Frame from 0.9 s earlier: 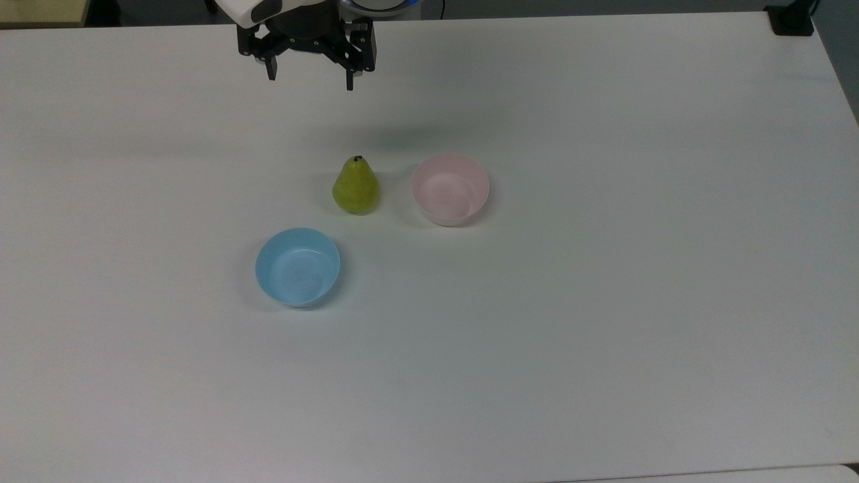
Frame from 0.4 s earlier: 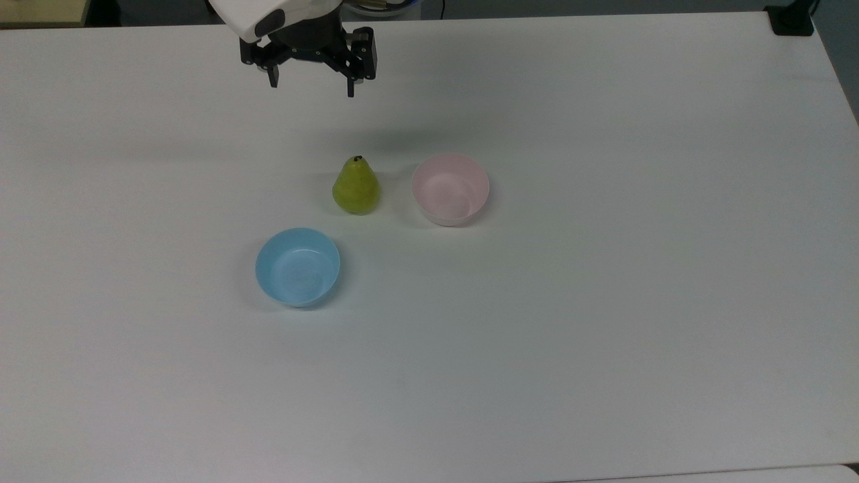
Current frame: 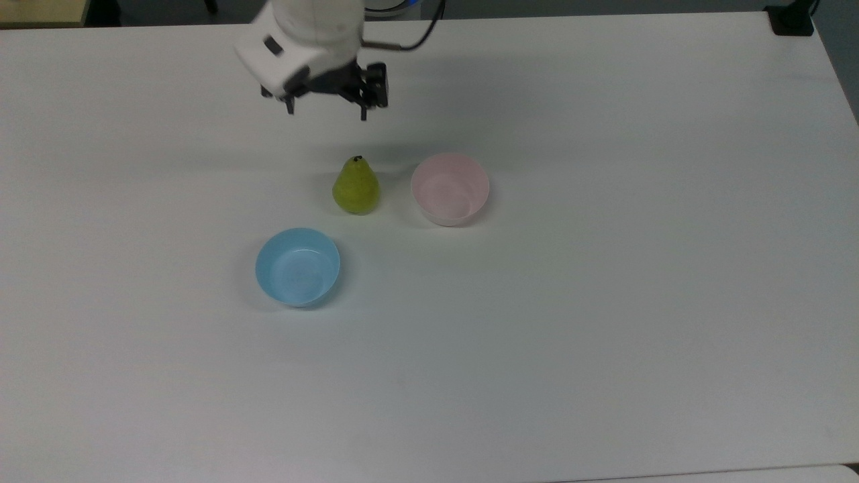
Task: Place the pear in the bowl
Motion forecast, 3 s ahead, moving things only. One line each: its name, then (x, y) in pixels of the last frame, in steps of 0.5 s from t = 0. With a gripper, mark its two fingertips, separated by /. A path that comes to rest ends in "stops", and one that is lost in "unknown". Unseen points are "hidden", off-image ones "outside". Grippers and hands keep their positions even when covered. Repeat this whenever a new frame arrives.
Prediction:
green pear: (356, 186) (356, 186) (358, 186) (367, 183) (392, 173) (433, 177) (446, 190)
gripper: (297, 109)/(362, 115) (334, 164)/(392, 163) (339, 185)/(391, 179) (342, 188)/(384, 181) (359, 174)/(404, 166) (423, 179)/(465, 168) (423, 187)/(476, 174)

